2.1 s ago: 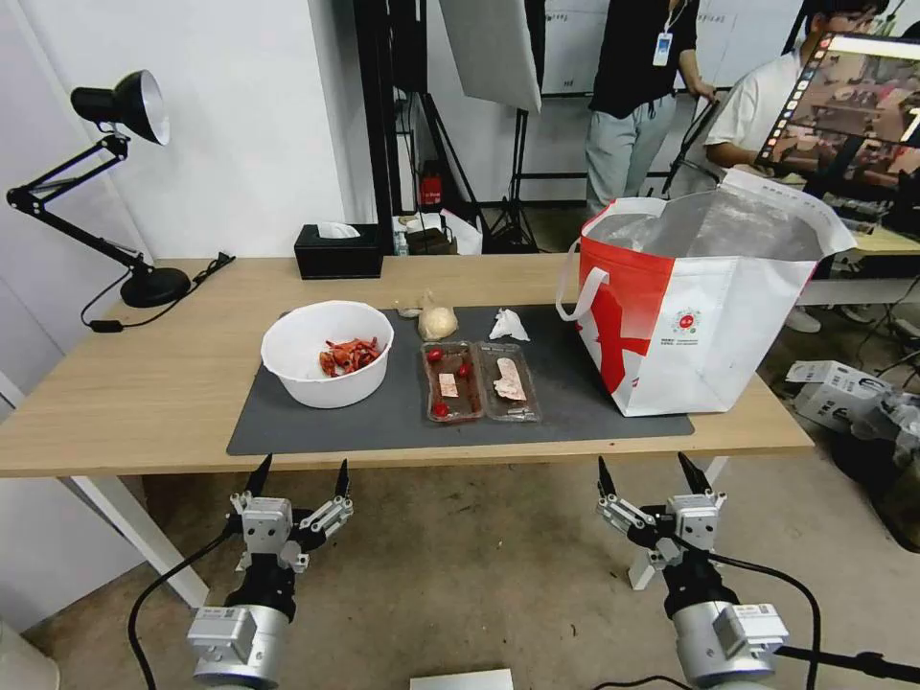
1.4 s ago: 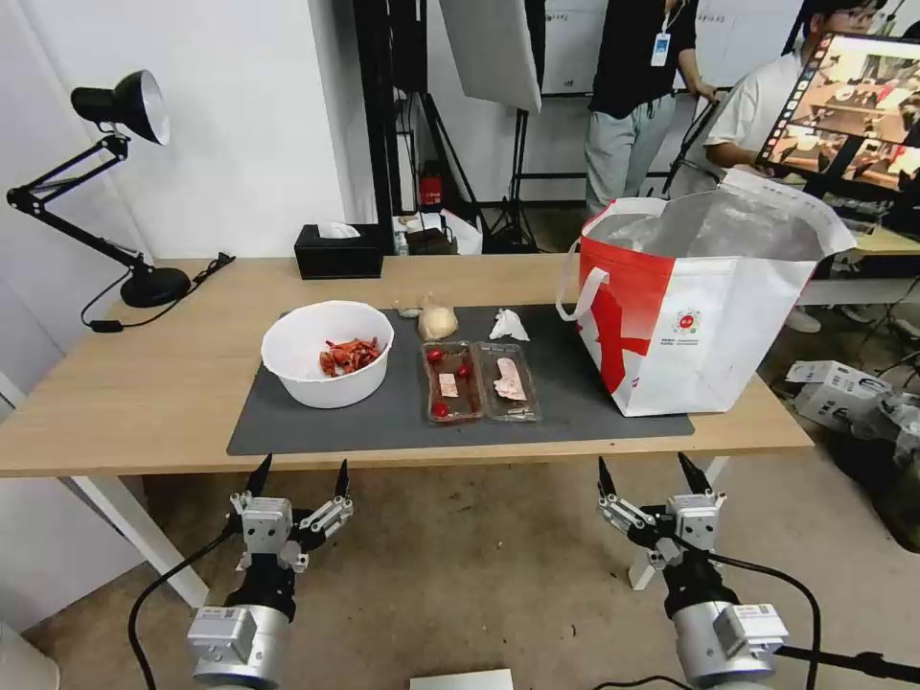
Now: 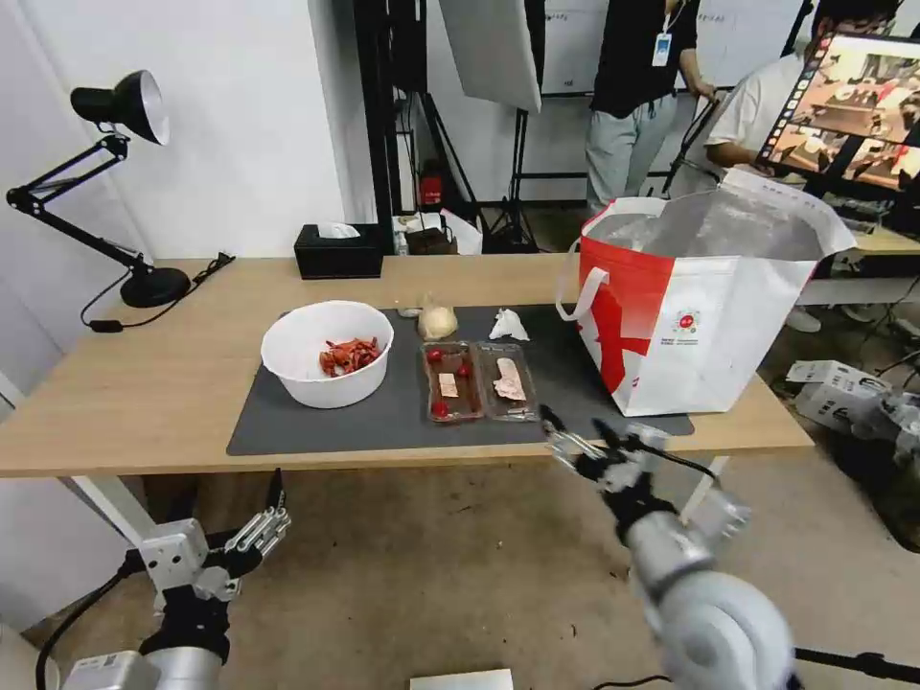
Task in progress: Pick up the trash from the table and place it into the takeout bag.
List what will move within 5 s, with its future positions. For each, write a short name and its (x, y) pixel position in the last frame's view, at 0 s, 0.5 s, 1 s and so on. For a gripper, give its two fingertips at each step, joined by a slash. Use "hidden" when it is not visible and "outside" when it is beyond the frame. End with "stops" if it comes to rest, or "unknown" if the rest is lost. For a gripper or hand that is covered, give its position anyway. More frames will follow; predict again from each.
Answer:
clear plastic clamshell box: (480, 381) (480, 381) (480, 381) (480, 381) (480, 381) (475, 377) (456, 370) (438, 374) stops
robot's left gripper: (191, 490)/(278, 472) (177, 499)/(269, 483) (175, 499)/(267, 483) (173, 499)/(265, 482) (169, 497)/(263, 480) (167, 495)/(262, 478) (165, 493)/(260, 475) (173, 491)/(265, 473) (240, 468)/(315, 450) (346, 428)/(407, 422) (380, 390)/(437, 386)
robot's right gripper: (593, 421)/(541, 407) (508, 419)/(479, 378) (497, 423)/(478, 372) (492, 426)/(479, 372) (495, 420)/(484, 367) (496, 409)/(471, 365) (474, 395)/(423, 384) (494, 362)/(440, 365) (475, 321)/(453, 330) (462, 345)/(461, 345) (451, 353)/(451, 353)

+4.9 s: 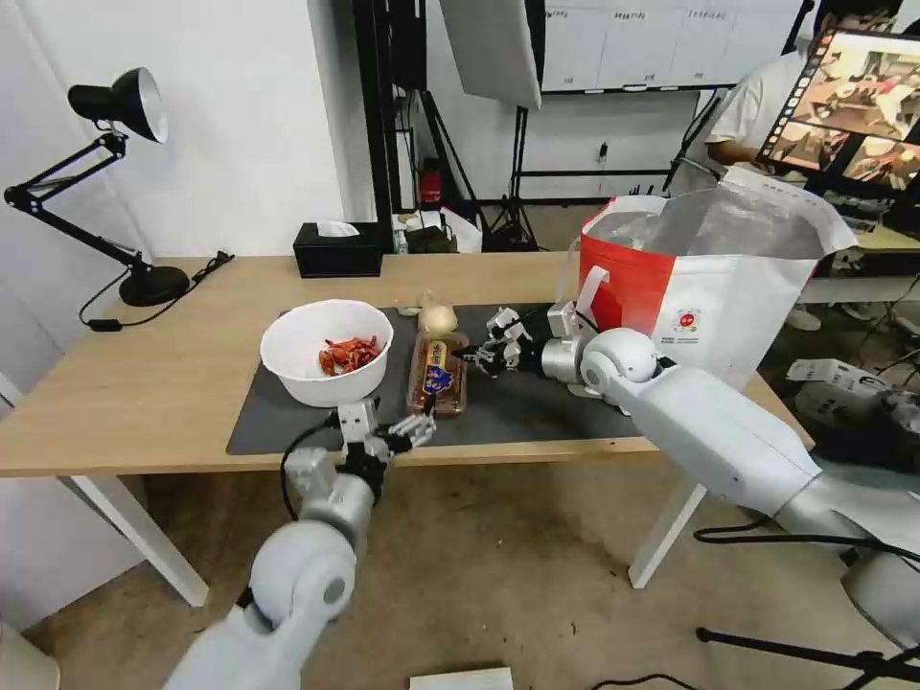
clear plastic clamshell box: (438, 374) (438, 374) (438, 374) (438, 374) (440, 374) (444, 374) (445, 378) (446, 375) (467, 332) (519, 241) (575, 192)
robot's left gripper: (376, 396)/(434, 391) (393, 377)/(447, 375) (403, 384)/(454, 379) (407, 394)/(456, 386) (416, 392)/(448, 387) (432, 390)/(438, 389) (438, 388)/(438, 388) (435, 388)/(436, 388) (410, 365)/(410, 365) (469, 252)/(469, 252) (607, 174)/(607, 174)
robot's right gripper: (453, 353)/(453, 353) (446, 356)/(446, 356) (451, 357)/(451, 357) (448, 362)/(448, 362) (449, 361)/(449, 361) (452, 360)/(451, 361) (464, 340)/(464, 340) (496, 341)/(476, 353) (556, 389)/(512, 417) (563, 436)/(515, 470) (614, 447)/(557, 478)

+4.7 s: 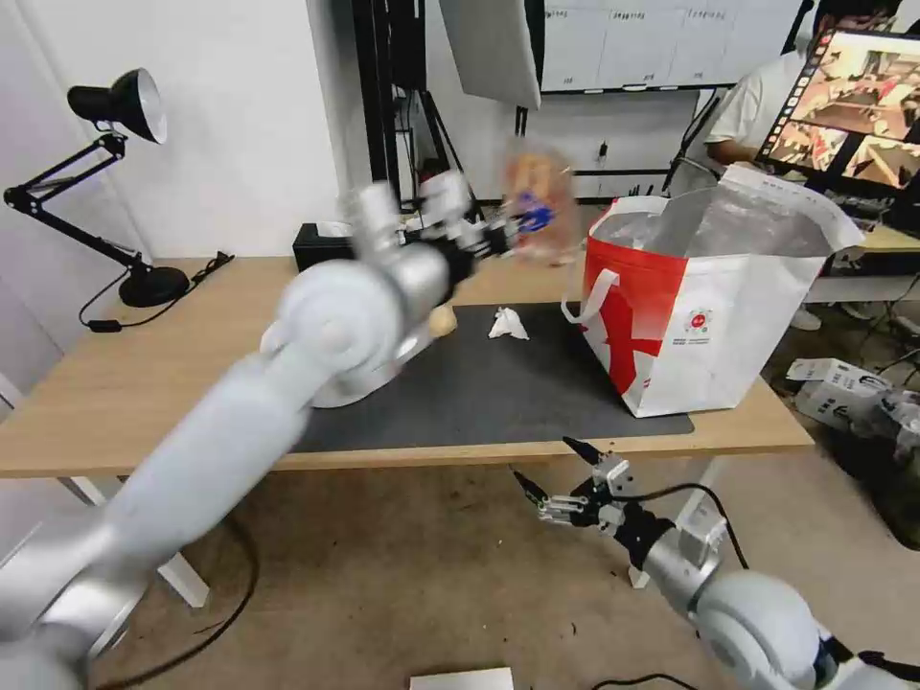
clear plastic clamshell box: (540, 204) (598, 184) (655, 165) hidden hidden hidden hidden hidden hidden hidden hidden
robot's left gripper: (533, 212)/(534, 212) (620, 174)/(621, 174) (654, 172)/(654, 172) (639, 176)/(673, 189) (470, 167)/(538, 174) (284, 265)/(356, 268) (214, 420)/(296, 409) (222, 447)/(309, 438) (224, 455)/(310, 447) (207, 463)/(296, 451) (199, 460)/(290, 446)
robot's right gripper: (569, 440)/(518, 474) (649, 443)/(587, 472) (700, 445)/(630, 470) (694, 442)/(625, 465) (685, 431)/(617, 450) (695, 428)/(628, 442) (715, 434)/(643, 446) (723, 434)/(648, 443) (636, 366)/(578, 371) (550, 321)/(498, 327) (531, 308)/(482, 304)

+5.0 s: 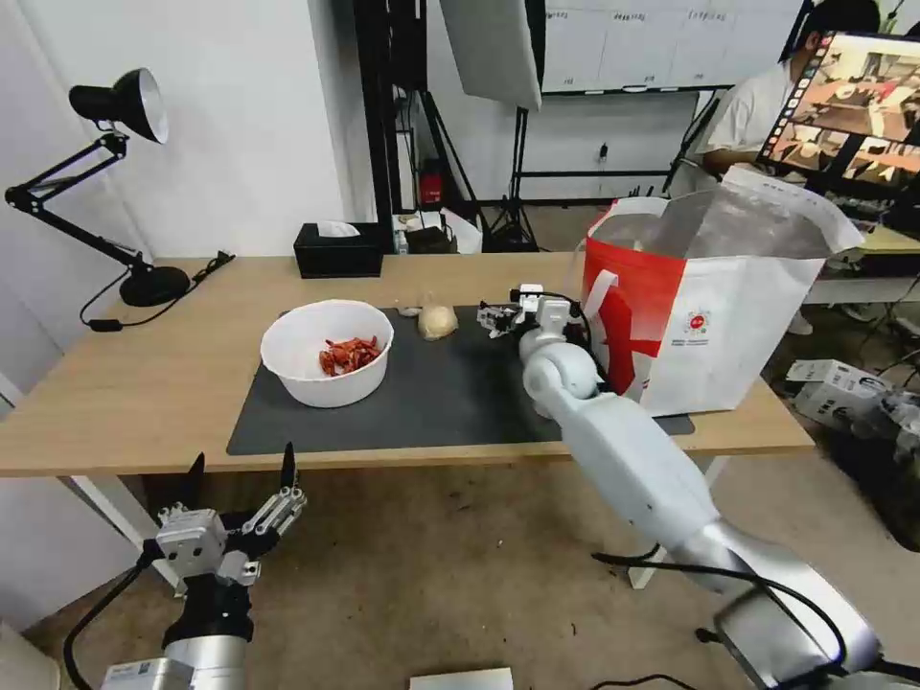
crumpled white tissue: (507, 325) (507, 324) (505, 323) (502, 322) (492, 310) (475, 258) (547, 142) (673, 188) hidden hidden hidden
robot's left gripper: (199, 460)/(290, 446) (197, 456)/(288, 442) (196, 453)/(287, 439) (190, 452)/(282, 437) (190, 450)/(282, 435) (188, 448)/(281, 432) (183, 446)/(276, 429) (181, 446)/(275, 428) (178, 444)/(273, 426) (182, 451)/(276, 433) (193, 462)/(286, 445)
robot's right gripper: (531, 307)/(483, 303) (528, 318)/(481, 311) (524, 323)/(486, 314) (515, 322)/(503, 319) (508, 312)/(508, 312) (473, 236)/(473, 236) (575, 125)/(575, 124) (701, 182)/(690, 181) (726, 185)/(677, 179) (733, 197)/(660, 194) (733, 314)/(655, 323)

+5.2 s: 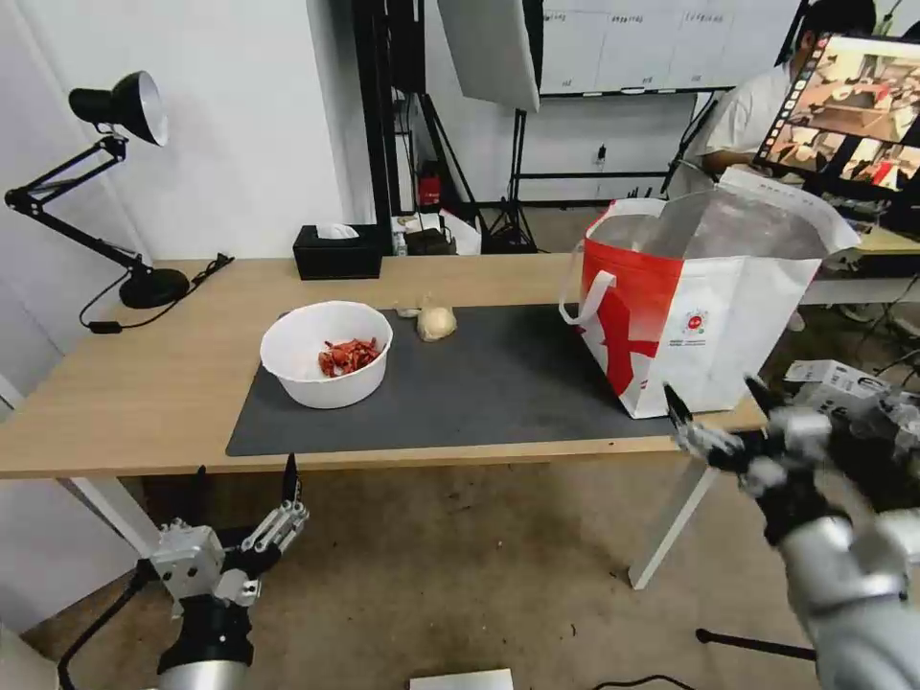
plastic-wrapped bun: (434, 319) (434, 319) (434, 319) (434, 319) (434, 319) (434, 319) (434, 319) (436, 314) (439, 306) (441, 298) (535, 265)
robot's left gripper: (200, 478)/(293, 463) (202, 501)/(295, 487) (201, 502)/(294, 487) (188, 506)/(283, 488) (175, 515)/(273, 494) (167, 517)/(266, 494) (167, 517)/(265, 493) (168, 515)/(267, 492) (163, 510)/(264, 486) (166, 507)/(266, 485) (196, 504)/(291, 488)
robot's right gripper: (755, 392)/(674, 397) (766, 430)/(682, 431) (731, 419)/(654, 422) (643, 355)/(580, 366) (568, 299)/(516, 310) (500, 277)/(455, 286) (467, 292)/(426, 300) (451, 313)/(416, 319) (441, 315)/(429, 317) (448, 290)/(448, 290) (499, 123)/(499, 123)

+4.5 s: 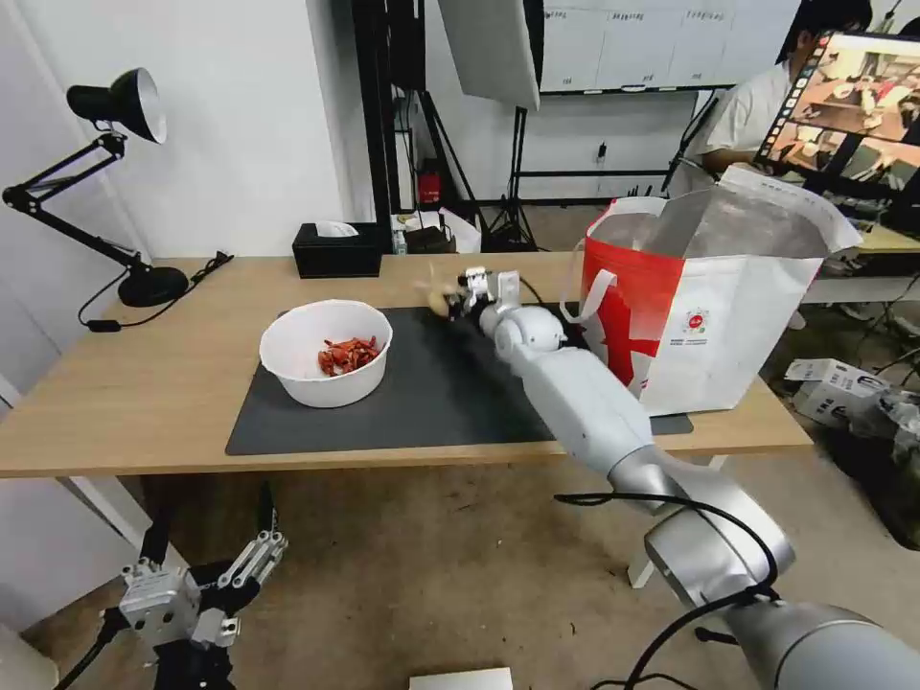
plastic-wrapped bun: (441, 298) (535, 265) (629, 232) (723, 200) hidden hidden hidden hidden hidden hidden hidden
robot's left gripper: (166, 507)/(266, 485) (196, 504)/(291, 488) (237, 496)/(324, 491) (247, 491)/(333, 489) (249, 489)/(335, 487) (249, 488)/(336, 487) (248, 485)/(336, 483) (250, 486)/(338, 485) (248, 487)/(338, 487) (249, 479)/(337, 479) (221, 405)/(299, 397)
robot's right gripper: (448, 290)/(448, 290) (499, 123)/(499, 123) (647, 116)/(646, 116) (742, 199)/(739, 199) (776, 209)/(735, 205) (795, 194)/(720, 194) (777, 242)/(694, 244) (755, 371)/(677, 377) (769, 427)/(685, 432) (760, 430)/(677, 435) (705, 425)/(631, 435)

